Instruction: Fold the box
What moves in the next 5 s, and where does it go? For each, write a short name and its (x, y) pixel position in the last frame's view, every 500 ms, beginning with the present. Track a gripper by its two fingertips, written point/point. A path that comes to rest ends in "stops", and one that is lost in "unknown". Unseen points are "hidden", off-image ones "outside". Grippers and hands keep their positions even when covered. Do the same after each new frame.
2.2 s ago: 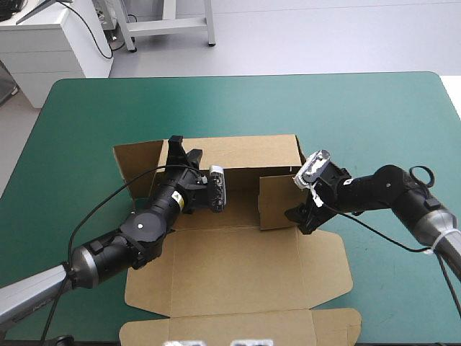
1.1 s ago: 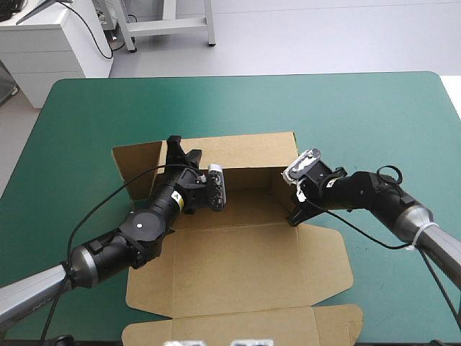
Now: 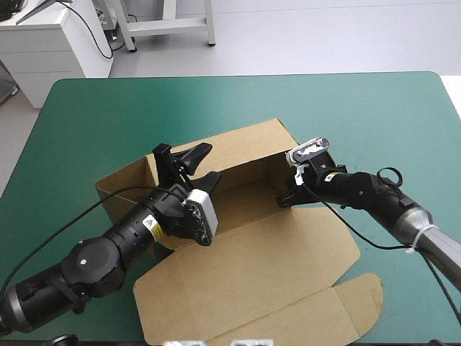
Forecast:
brown cardboard box: (242, 238) (247, 239) (247, 239) (248, 239) (250, 239) (258, 239) (272, 236) (279, 225) (276, 205) stops
left gripper: (211, 146)/(220, 175) (230, 170)/(237, 201) (212, 160)/(226, 195) (193, 150)/(214, 189) (133, 130)/(128, 156) (84, 125)/(81, 149) stops
right gripper: (287, 183)/(292, 182) (292, 184)/(297, 182) (292, 184)/(297, 182) (292, 184)/(297, 182) (295, 184)/(300, 183) (305, 181)/(310, 180) (323, 175)/(328, 174) (326, 163)/(335, 161) (311, 143)/(326, 140) (309, 130)/(333, 125) (305, 139)/(328, 133)

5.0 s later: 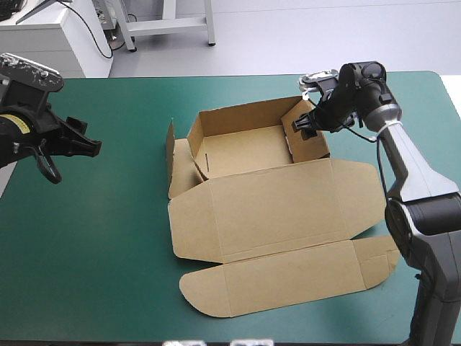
brown cardboard box: (277, 206) (277, 203) (294, 180) (315, 152) (310, 154) (312, 154) (314, 157) (307, 169) (300, 169) (294, 165) (293, 159)
left gripper: (84, 125)/(81, 149) (85, 125)/(82, 149) (87, 126)/(85, 147) (106, 133)/(106, 147) (146, 145)/(146, 149) (174, 135)/(175, 139) (188, 126)/(189, 130) (192, 115)/(193, 120) (197, 113)/(198, 121) (201, 111)/(202, 121) (205, 112)/(209, 116)
right gripper: (305, 137)/(328, 131) (308, 140)/(322, 136) (349, 114)/(356, 112) (397, 93)/(405, 91) (395, 94)/(403, 92) (395, 94)/(403, 92) (392, 95)/(400, 94) (379, 101)/(387, 99) (372, 99)/(380, 98) (362, 99)/(370, 97) (356, 97)/(364, 95)

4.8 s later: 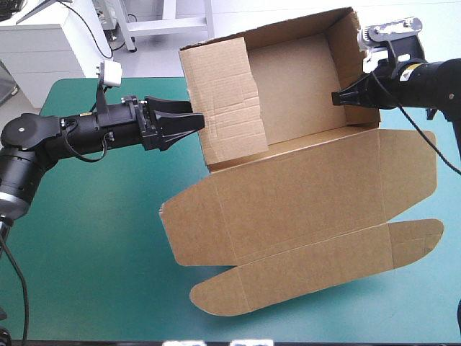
brown cardboard box: (293, 161) (292, 156) (288, 156) (282, 164) (275, 184) (273, 197) (273, 204) (273, 211) stops
left gripper: (202, 111)/(204, 121) (209, 114)/(214, 110) (203, 109)/(212, 107) (198, 111)/(206, 109) (199, 124)/(206, 123) (202, 135)/(208, 134) (203, 142)/(209, 142) (205, 150)/(211, 149) (200, 143)/(215, 146) (190, 128)/(212, 130) (157, 111)/(175, 108)
right gripper: (358, 98)/(366, 97) (354, 95)/(362, 94) (348, 95)/(356, 93) (340, 102)/(347, 101) (328, 124)/(334, 123) (322, 139)/(327, 138) (320, 147)/(325, 145) (318, 154)/(323, 153) (312, 150)/(336, 147) (309, 139)/(345, 135) (312, 132)/(348, 127)

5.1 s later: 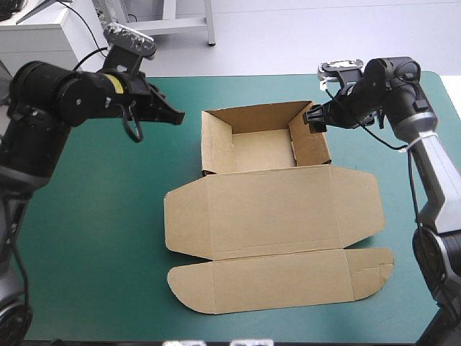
brown cardboard box: (273, 210) (273, 210) (274, 210) (287, 206) (330, 182) (373, 183) (400, 183) stops
left gripper: (148, 108)/(164, 104) (104, 229)/(119, 225) (98, 287)/(106, 272) (99, 285)/(108, 270) (99, 285)/(108, 270) (97, 283)/(106, 267) (97, 280)/(106, 264) (97, 280)/(106, 263) (97, 279)/(107, 262) (98, 278)/(107, 261) (102, 275)/(112, 258)
right gripper: (313, 131)/(349, 127) (313, 130)/(349, 126) (307, 137)/(337, 133) (324, 136)/(331, 134) (374, 117)/(380, 117) (423, 127)/(430, 129) (453, 129)/(460, 134) (433, 110)/(449, 114) (364, 104)/(396, 102) (343, 98)/(377, 94) (377, 162)/(407, 170)

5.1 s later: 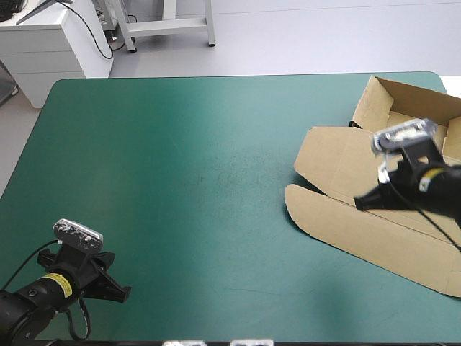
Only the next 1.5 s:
left gripper: (104, 275)/(113, 257) (105, 277)/(115, 258) (105, 281)/(115, 264) (103, 288)/(112, 271)
right gripper: (388, 180)/(417, 192) (416, 256)/(456, 273) (412, 280)/(450, 296) (398, 284)/(436, 296)

